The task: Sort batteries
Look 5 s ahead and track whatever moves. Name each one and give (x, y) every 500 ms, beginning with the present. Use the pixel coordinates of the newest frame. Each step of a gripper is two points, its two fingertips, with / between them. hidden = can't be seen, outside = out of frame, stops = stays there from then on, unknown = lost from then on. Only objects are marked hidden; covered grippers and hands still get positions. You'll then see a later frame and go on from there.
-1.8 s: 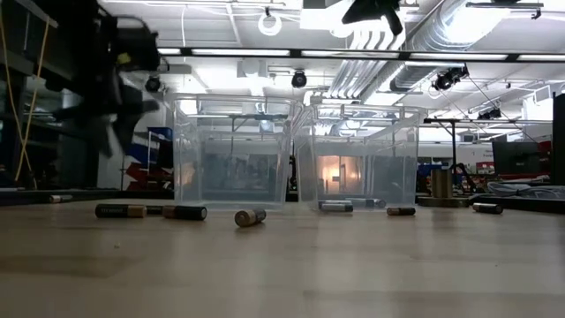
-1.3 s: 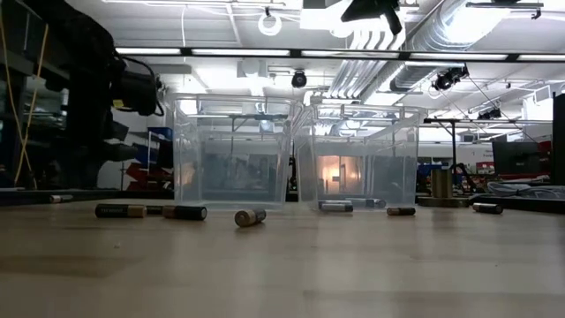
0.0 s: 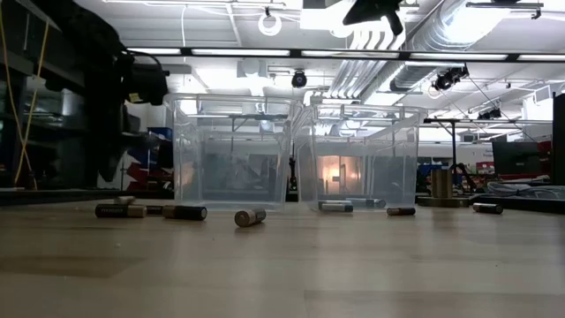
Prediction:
clear plastic bin: (234, 151) (237, 152) (273, 147) (281, 148) (285, 148) (278, 149) (240, 149) (198, 149) (189, 148) (188, 147) (184, 145)
clear plastic bin: (358, 157) (365, 157) (395, 158) (400, 158) stops
black and copper battery: (124, 201) hidden (231, 203) (243, 206) (250, 208) (246, 207) (228, 203) (212, 202) (208, 201) stops
black and copper battery: (156, 210) (156, 210) (156, 210) (156, 210) (156, 210) (156, 210) (156, 210) (156, 210) (156, 210) (153, 211) (139, 212)
silver and black battery: (337, 208) (341, 208) (377, 208) (383, 208) stops
silver and black battery: (335, 205) (338, 205) (374, 205) (381, 205) stops
silver and black battery: (375, 203) (382, 203) (412, 203) (418, 203) stops
robot's left gripper: (111, 181)/(111, 181) (182, 201)/(182, 201) (224, 183)/(224, 183) (228, 193)/(228, 193) (203, 124)/(203, 124) (171, 53)/(171, 53) (158, 44)/(158, 44) (138, 90)/(138, 90) (92, 127)/(92, 127) (84, 123)/(84, 123) (74, 102)/(74, 102)
robot's right gripper: (341, 23)/(341, 23) (341, 23)/(341, 23) (341, 24)/(341, 24) (343, 27)/(343, 27) (315, 83)/(315, 83) (258, 134)/(258, 134) (173, 88)/(173, 88) (235, 91)/(235, 91) (270, 139)/(270, 139) (250, 147)/(250, 147) (240, 140)/(240, 140)

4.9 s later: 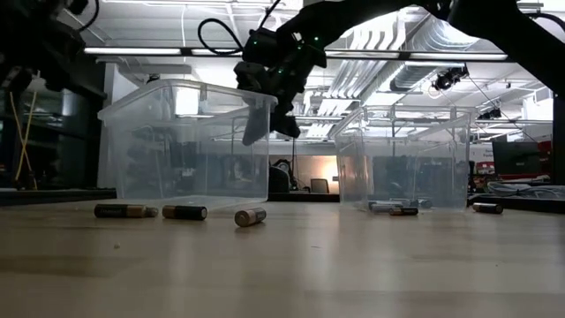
clear plastic bin: (188, 146) (167, 140) (147, 135) (130, 140) (124, 152) stops
black and copper battery: (207, 201) (207, 201) (207, 201) (207, 201) (207, 201) (213, 202) (226, 202) (238, 202) (249, 203) (254, 203) (257, 203)
black and copper battery: (185, 213) (179, 216) (174, 218) (173, 219) (176, 217) (179, 215) (182, 213) stops
black and copper battery: (141, 212) (129, 212) (116, 212) stops
black and copper battery: (120, 211) (103, 213) (87, 215) (81, 215) (89, 214) stops
robot's left gripper: (70, 86)/(70, 86) (119, 126)/(119, 126) (126, 74)/(126, 74) (107, 97)/(107, 97) (114, 96)/(114, 96) (123, 90)/(123, 90) stops
robot's right gripper: (244, 141)/(244, 141) (224, 131)/(224, 131) (197, 107)/(197, 107) (199, 120)/(199, 120) (219, 151)/(219, 151) (195, 186)/(195, 186) (207, 198)/(207, 198) (232, 174)/(232, 174) (244, 189)/(244, 188) (257, 204)/(251, 200) (261, 208)/(261, 207)

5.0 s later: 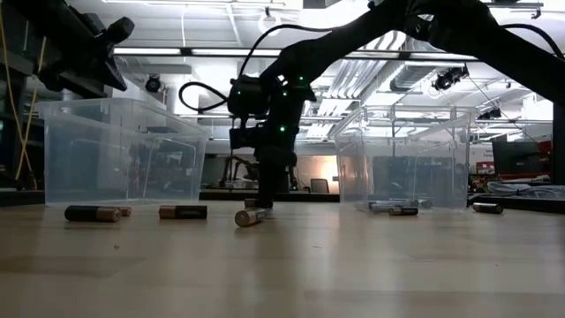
clear plastic bin: (122, 152) (121, 152) (121, 152) (126, 152) (162, 151) (177, 150) stops
black and copper battery: (257, 203) (222, 162) (186, 121) (139, 201) (179, 201) (194, 201) stops
robot's left gripper: (125, 90)/(125, 90) (91, 99)/(91, 99) (86, 122)/(86, 122) (99, 130)/(99, 130) (143, 131)/(143, 131) (151, 98)/(151, 98) (152, 57)/(152, 57) (160, 44)/(160, 44) (167, 15)/(167, 15) outside outside
robot's right gripper: (261, 208)/(261, 207) (215, 79)/(216, 80) (175, 109)/(177, 112) (189, 80)/(201, 96) (250, 25)/(257, 38) (276, 15)/(277, 38) (256, 111)/(287, 137) (246, 194)/(285, 211) (240, 231)/(281, 238) (266, 227)/(276, 226) (236, 194)/(251, 193)

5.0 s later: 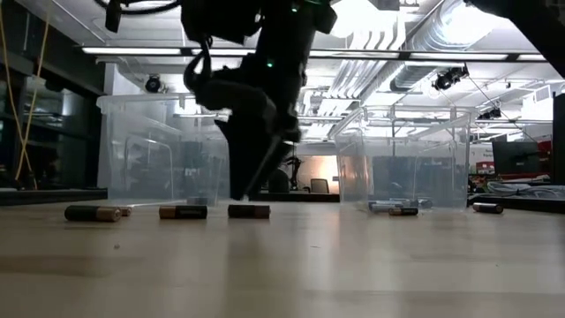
clear plastic bin: (177, 150) (172, 150) (165, 150) (158, 151) (156, 151) (156, 151) (156, 151) (166, 151) (181, 151) stops
black and copper battery: (194, 201) (190, 201) (181, 201) (168, 201) (165, 201) (165, 201) (165, 201) (182, 201) (208, 201) stops
black and copper battery: (249, 211) (235, 209) (225, 208) (219, 208) (206, 205) (192, 202) (184, 200) (194, 202) (209, 204) stops
robot's left gripper: outside outside outside outside (169, 8)/(169, 8) (127, 69)/(127, 69) (93, 115)/(93, 115) (98, 143)/(98, 143) (117, 115)/(117, 115) (109, 48)/(109, 48) (105, 44)/(105, 44)
robot's right gripper: (236, 194)/(251, 193) (256, 212)/(259, 205) (226, 190)/(241, 194) (201, 206)/(226, 211) (272, 184)/(274, 184) (192, 88)/(198, 93) (197, 51)/(212, 67) outside outside/(258, 17) (170, 211)/(185, 205) (177, 200)/(191, 192)

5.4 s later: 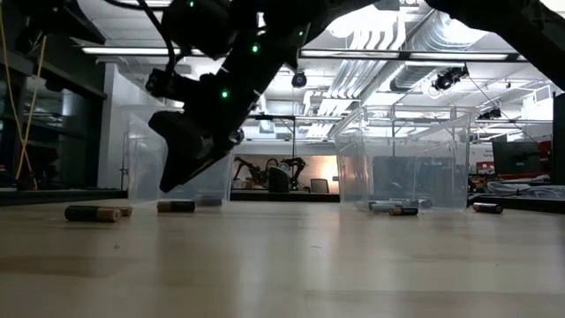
clear plastic bin: (181, 155) (188, 159) (191, 159) stops
black and copper battery: (206, 201) (212, 200) (214, 199) stops
black and copper battery: (206, 202) (213, 201) (215, 200) stops
black and copper battery: (176, 207) (172, 204) (172, 204) (172, 203) (165, 204) (159, 204) (161, 176) (174, 86) (193, 185) (186, 200) (186, 200)
robot's left gripper: (105, 43)/(105, 43) (105, 43)/(105, 43) (106, 43)/(106, 43) (106, 43)/(106, 43) (106, 42)/(106, 42) (106, 42)/(106, 42) (106, 42)/(106, 42) (106, 43)/(106, 43) (106, 43)/(106, 43) (142, 54)/(142, 54) (133, 159)/(131, 158)
robot's right gripper: (164, 183)/(179, 178) (158, 193)/(176, 191) (161, 182)/(181, 186) (165, 205)/(186, 212) (152, 138)/(173, 144) (144, 178)/(165, 181) (158, 210)/(165, 211) (177, 41)/(179, 43) (206, 90)/(220, 102) (219, 13)/(235, 33) (258, 9)/(276, 26)

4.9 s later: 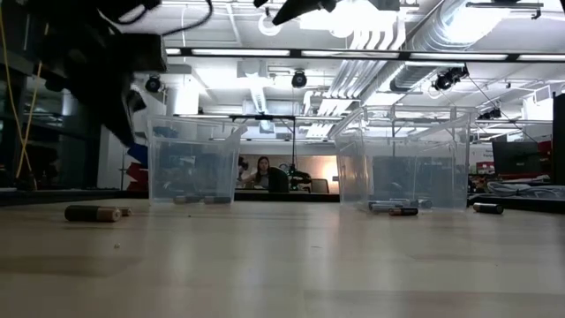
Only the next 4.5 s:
black and copper battery: (115, 211) (115, 211) (148, 156) (175, 125) (181, 167) (180, 199) stops
black and copper battery: (93, 214) (93, 214) (93, 214) (93, 214) (93, 214) (93, 214) (105, 197) (158, 130) (179, 132) (188, 177)
robot's left gripper: (132, 145)/(132, 145) (127, 202)/(114, 205) (115, 213)/(113, 214) (185, 89)/(186, 89) (189, 89)/(194, 80) (110, 133)/(85, 121) (96, 228)/(67, 233) (181, 96)/(181, 95) (179, 129)/(185, 128) (204, 75)/(212, 57)
robot's right gripper: (256, 6)/(273, 23) (264, 9)/(282, 27) (265, 10)/(284, 27) (266, 11)/(284, 27) (267, 5)/(286, 23) (289, 12)/(307, 27) (290, 14)/(308, 28) (324, 13)/(343, 23) (352, 24)/(375, 30) (376, 48)/(408, 53)

